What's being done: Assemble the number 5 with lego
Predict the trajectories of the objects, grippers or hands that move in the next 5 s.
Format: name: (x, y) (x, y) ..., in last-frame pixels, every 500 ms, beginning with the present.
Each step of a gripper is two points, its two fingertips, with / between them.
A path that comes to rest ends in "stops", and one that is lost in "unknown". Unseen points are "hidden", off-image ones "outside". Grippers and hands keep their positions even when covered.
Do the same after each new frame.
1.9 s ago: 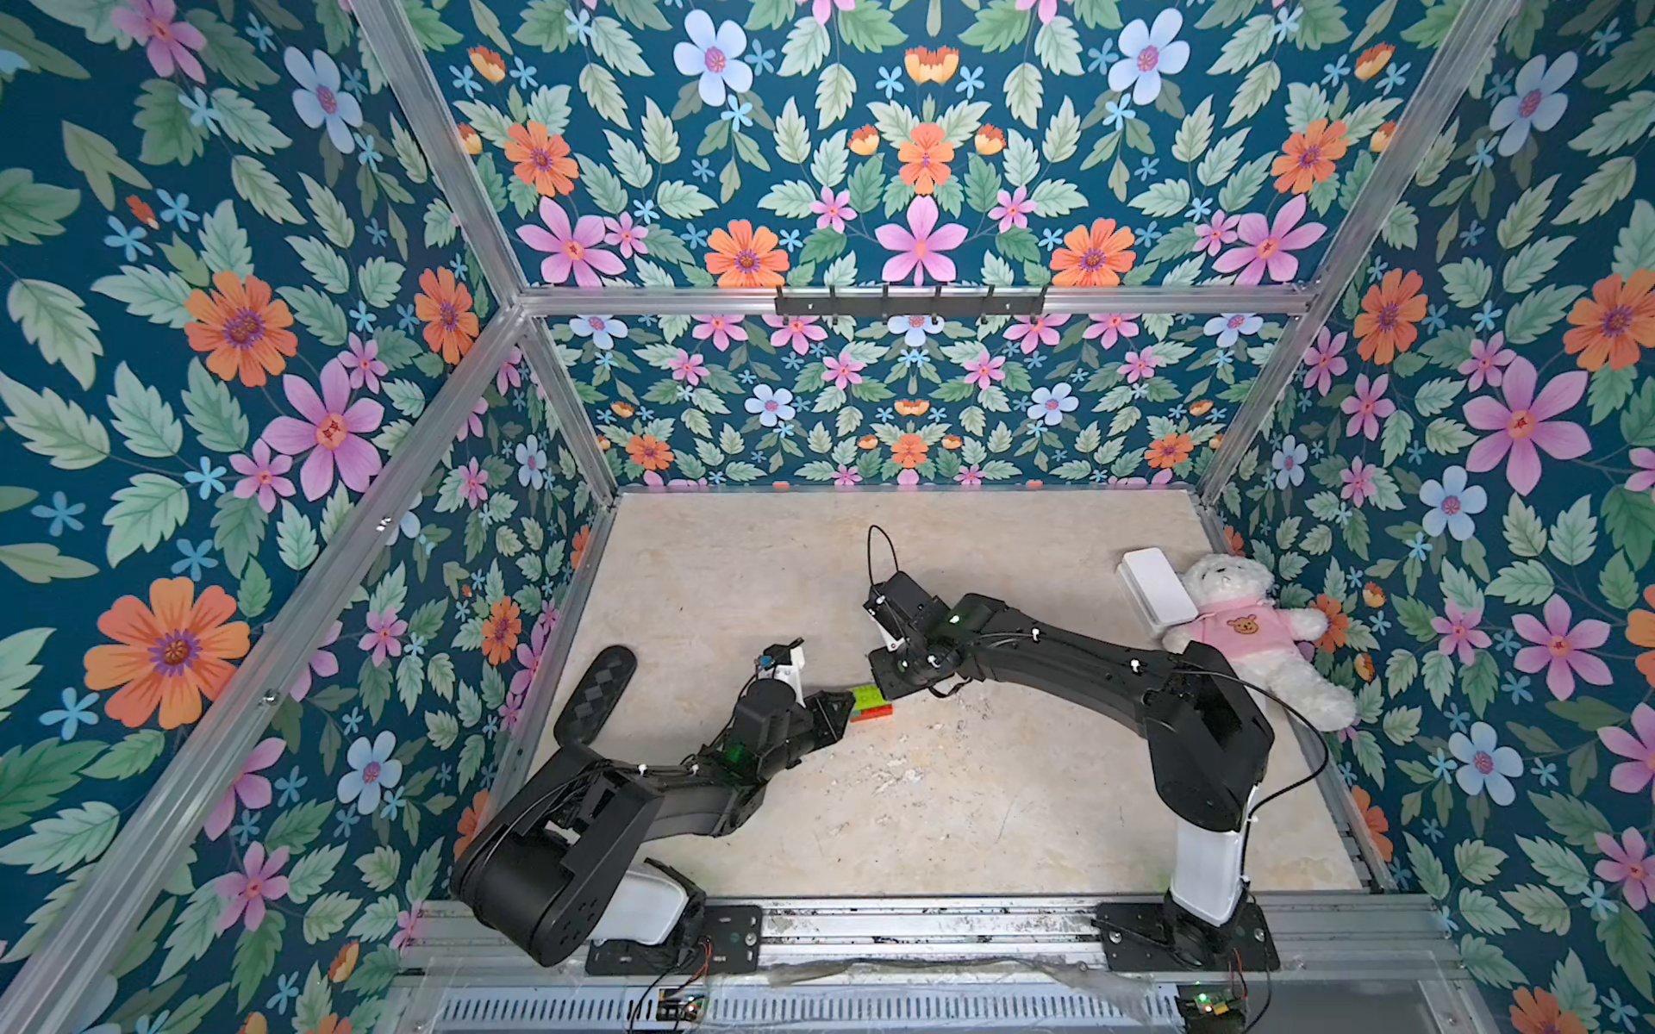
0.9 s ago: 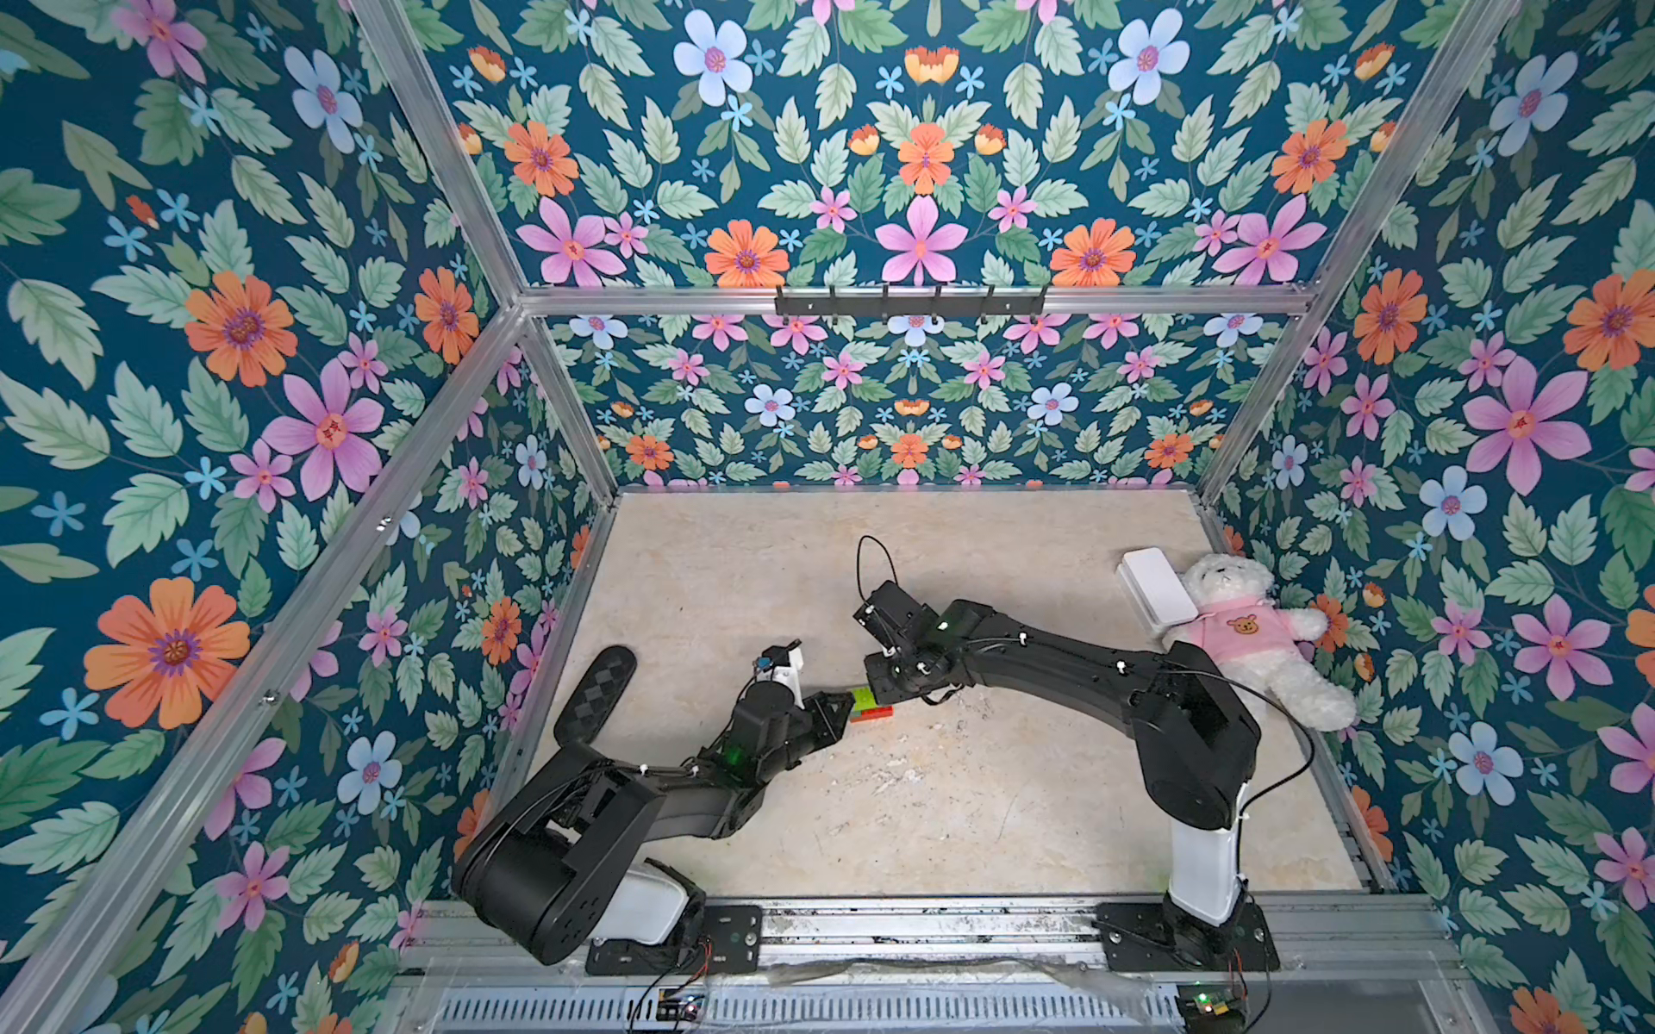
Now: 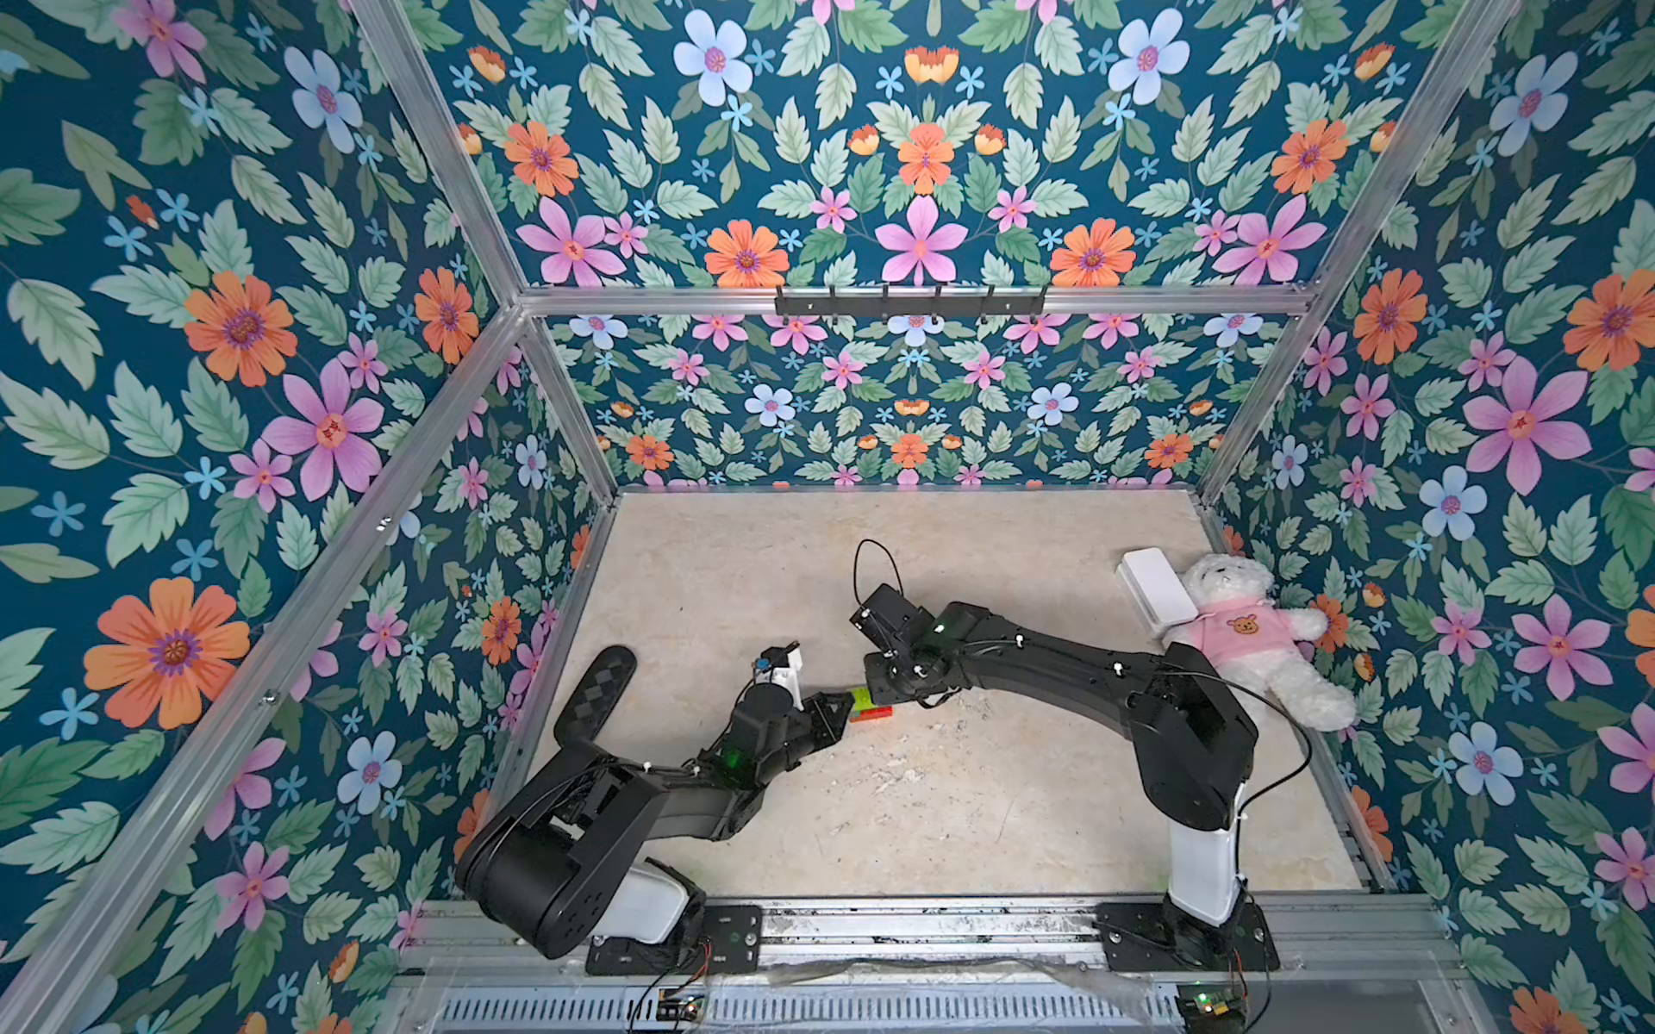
right gripper: (884, 701)/(879, 680) (882, 701)/(877, 680) (882, 701)/(877, 680) (882, 701)/(877, 680) (882, 701)/(877, 680) (881, 702)/(875, 680) (879, 703)/(874, 680) (879, 703)/(874, 680) (879, 703)/(874, 680) (879, 701)/(876, 680) (918, 693)/(915, 670)

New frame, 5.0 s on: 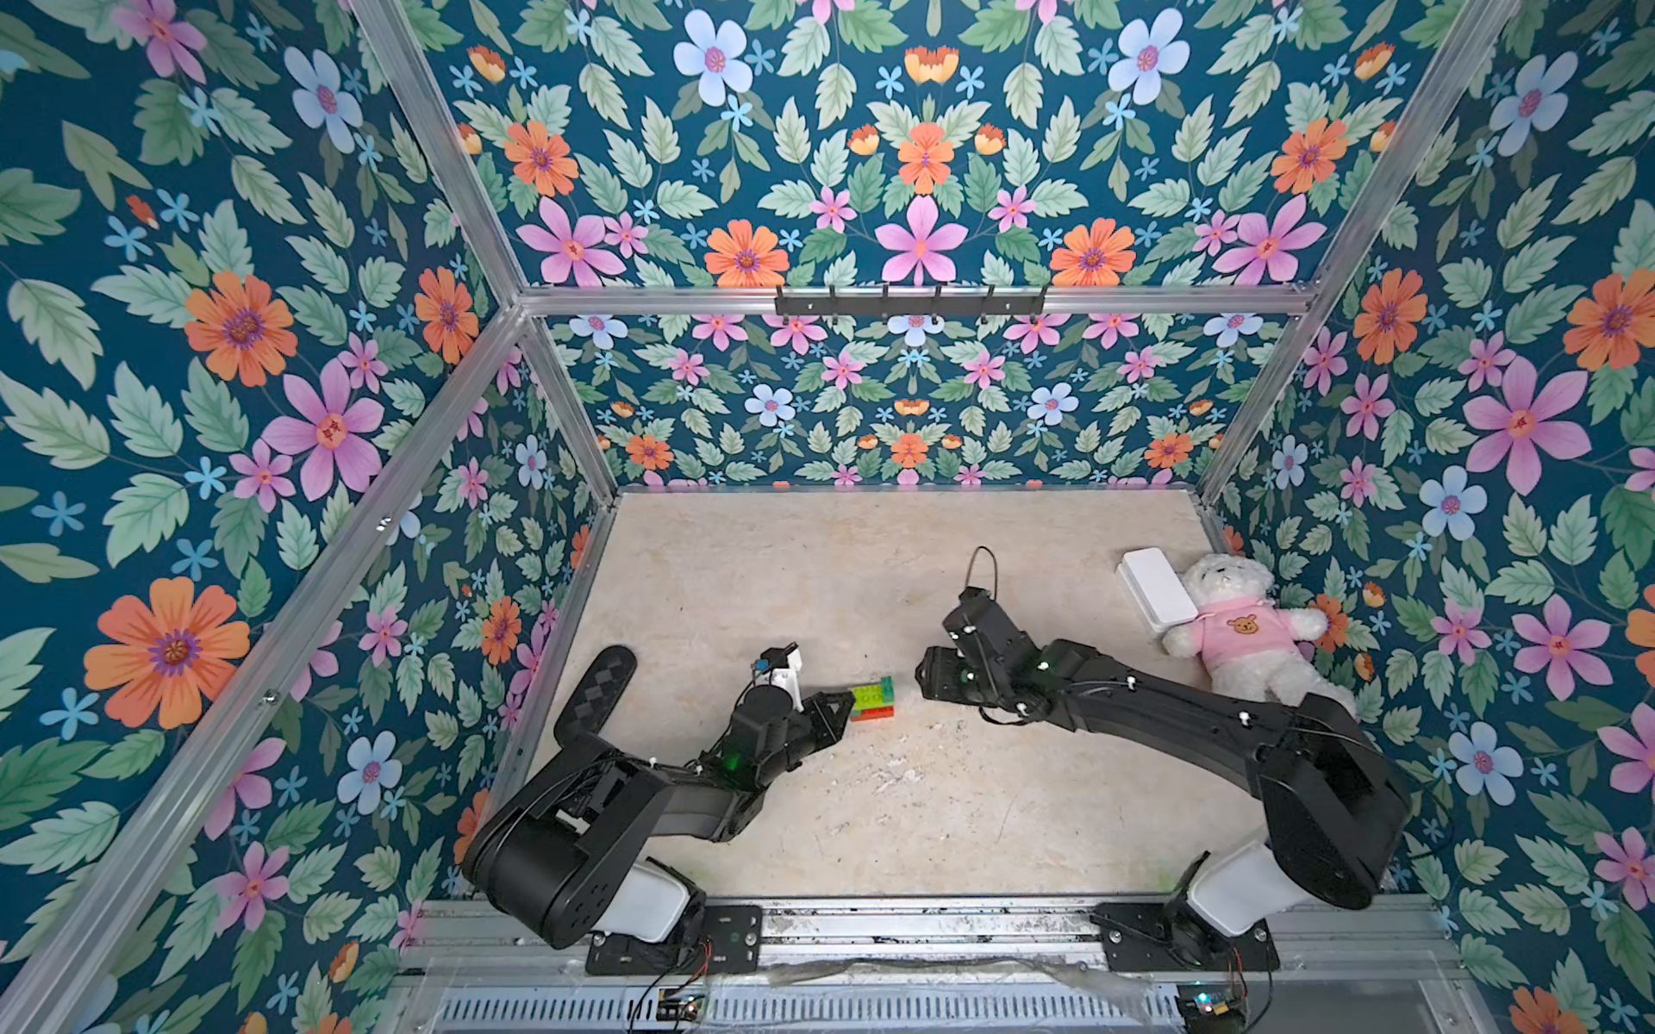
right gripper: (921, 693)/(918, 670) (910, 685)/(908, 675) (887, 688)/(884, 677) (880, 688)/(878, 679) (881, 688)/(879, 680) (884, 688)/(882, 680) (883, 687)/(881, 679) (883, 685)/(880, 677) (891, 685)/(888, 677) (900, 689)/(897, 681) (898, 698)/(896, 690)

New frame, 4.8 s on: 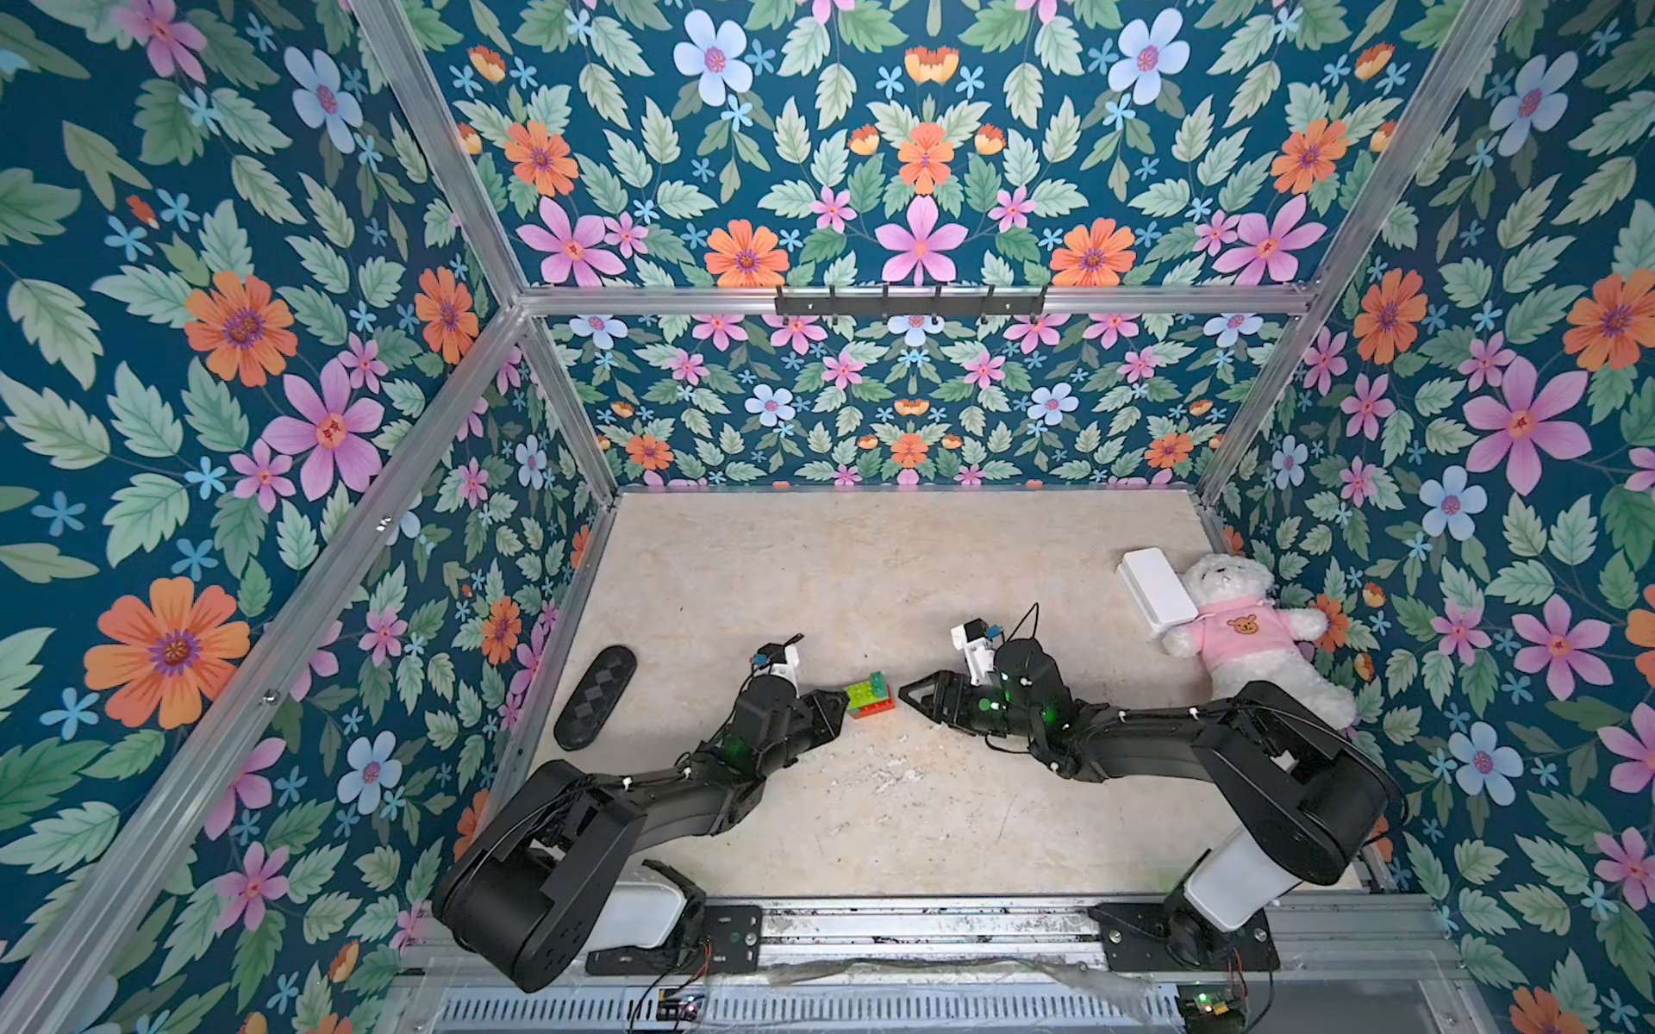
left gripper: (848, 708)/(846, 693) (853, 706)/(850, 690) (857, 704)/(854, 686) (857, 697)/(858, 675) (862, 702)/(865, 680) (870, 718)/(870, 703) (860, 731)/(863, 714) (847, 743)/(851, 721) (833, 755)/(840, 728) (825, 762)/(830, 733) (818, 767)/(821, 738)
right gripper: (900, 695)/(897, 688) (896, 703)/(894, 694) (891, 710)/(891, 701) (890, 723)/(888, 715) (894, 722)/(891, 714) (899, 717)/(896, 709) (894, 719)/(892, 706) (886, 724)/(885, 702) stops

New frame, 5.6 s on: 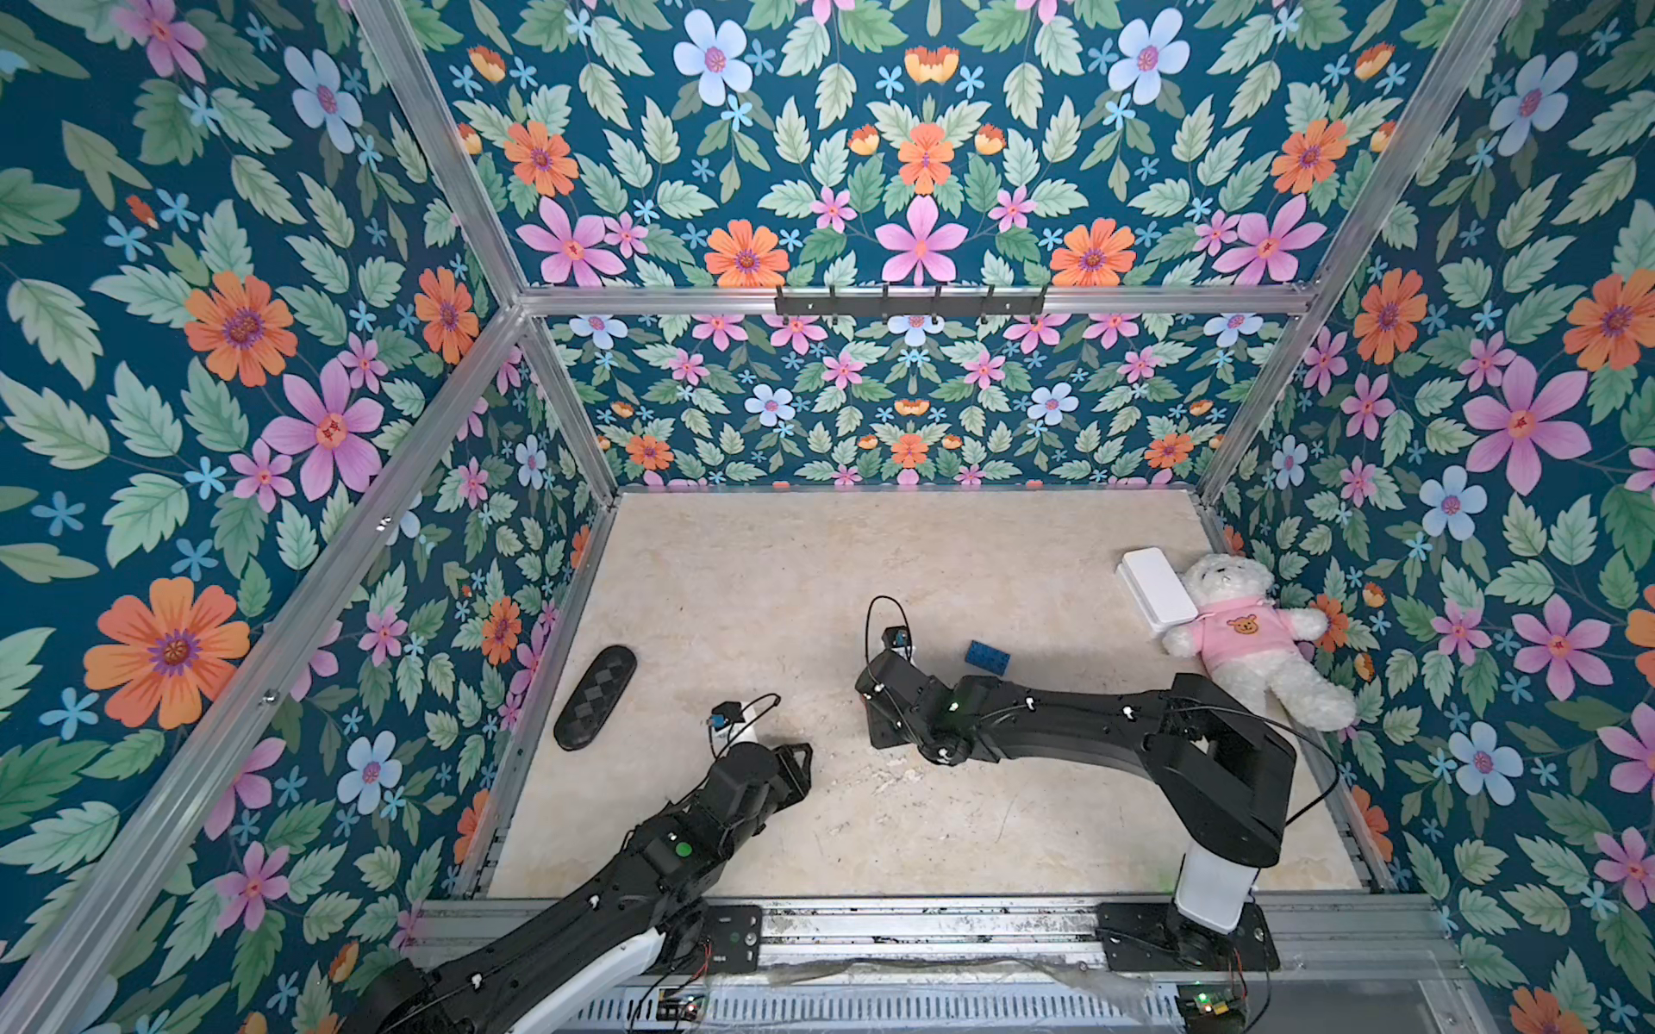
left gripper: (809, 773)/(809, 744) (809, 771)/(811, 742) (811, 768)/(812, 740) (814, 766)/(814, 737) (819, 761)/(819, 733) (838, 751)/(840, 721) (861, 739)/(866, 708) stops
right gripper: (877, 732)/(874, 693) (875, 734)/(874, 693) (891, 726)/(886, 689) (909, 709)/(912, 690) (907, 697)/(910, 686) (946, 690)/(944, 667) (998, 682)/(990, 644) (983, 680)/(975, 644) (980, 680)/(972, 646) stops

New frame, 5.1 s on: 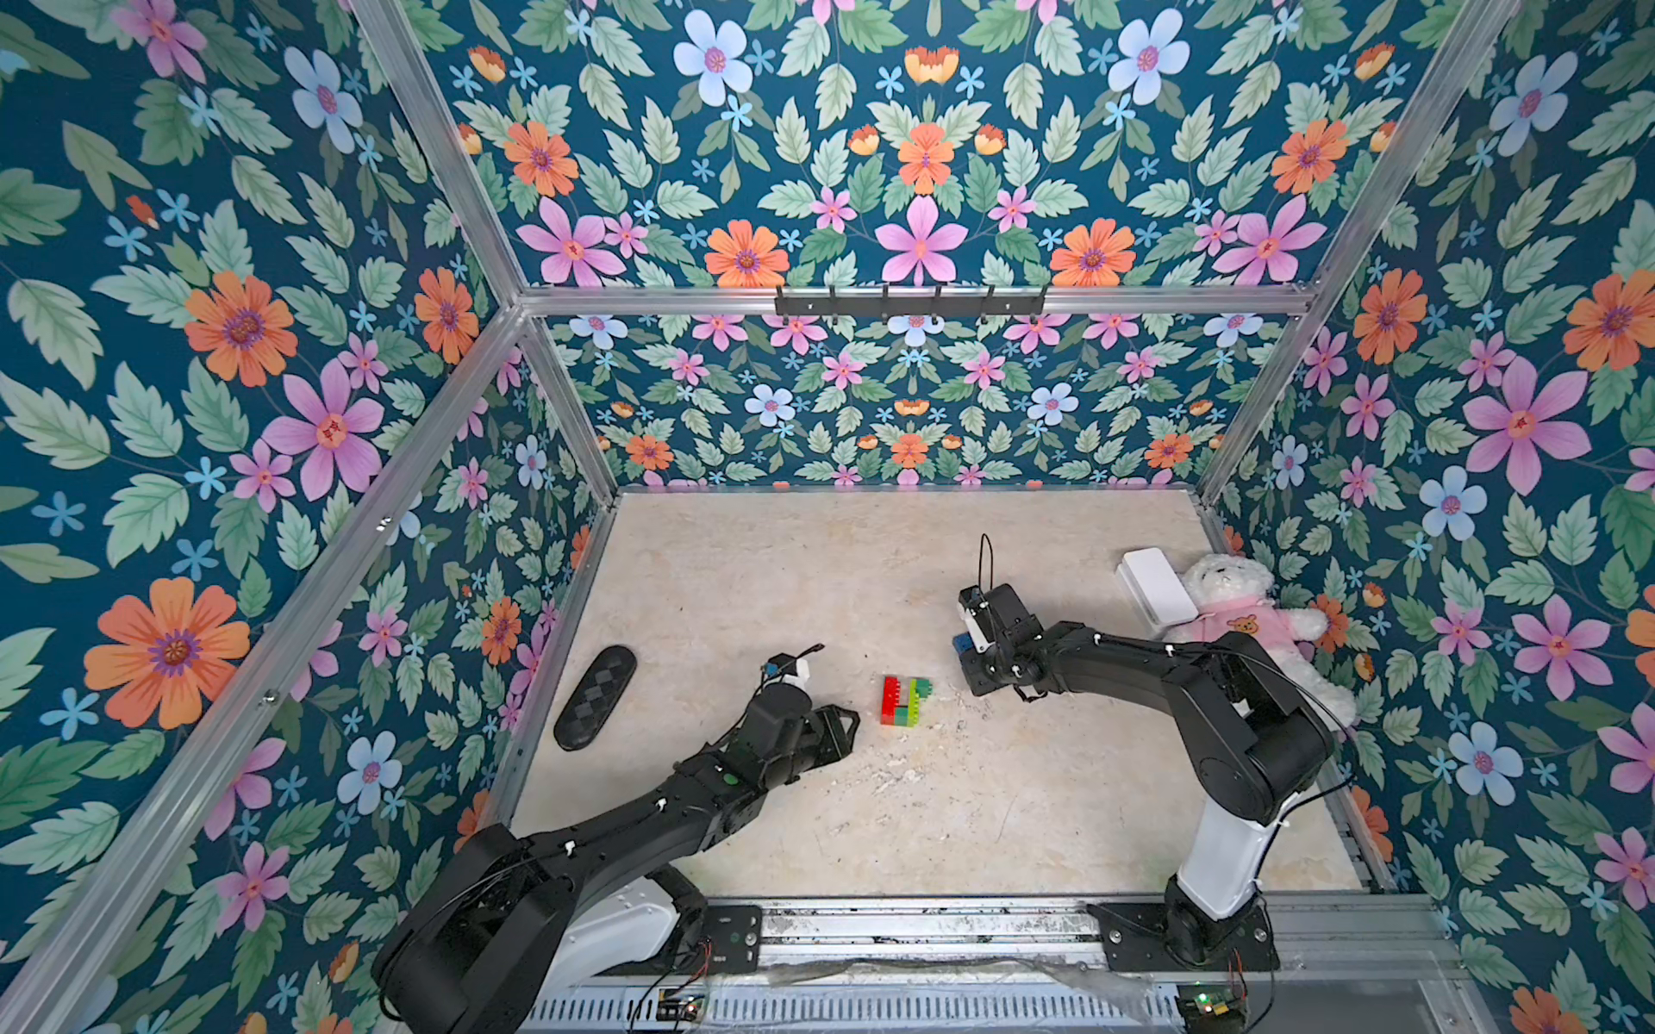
blue lego brick: (970, 651) (959, 659) (943, 666) (928, 681) (923, 689) (923, 692) (923, 697) (921, 699) (921, 699) (928, 693) (935, 694)
left gripper: (848, 742)/(856, 713) (851, 730)/(860, 702) (869, 709)/(883, 681) (899, 695)/(914, 672) stops
right gripper: (977, 688)/(965, 654) (969, 692)/(957, 667) (951, 696)/(944, 680) (936, 709)/(933, 697) (930, 714)/(928, 704) (935, 713)/(931, 700) (940, 713)/(931, 694) (930, 724)/(920, 702) (926, 729)/(915, 706) (934, 726)/(924, 702) (941, 725)/(932, 697)

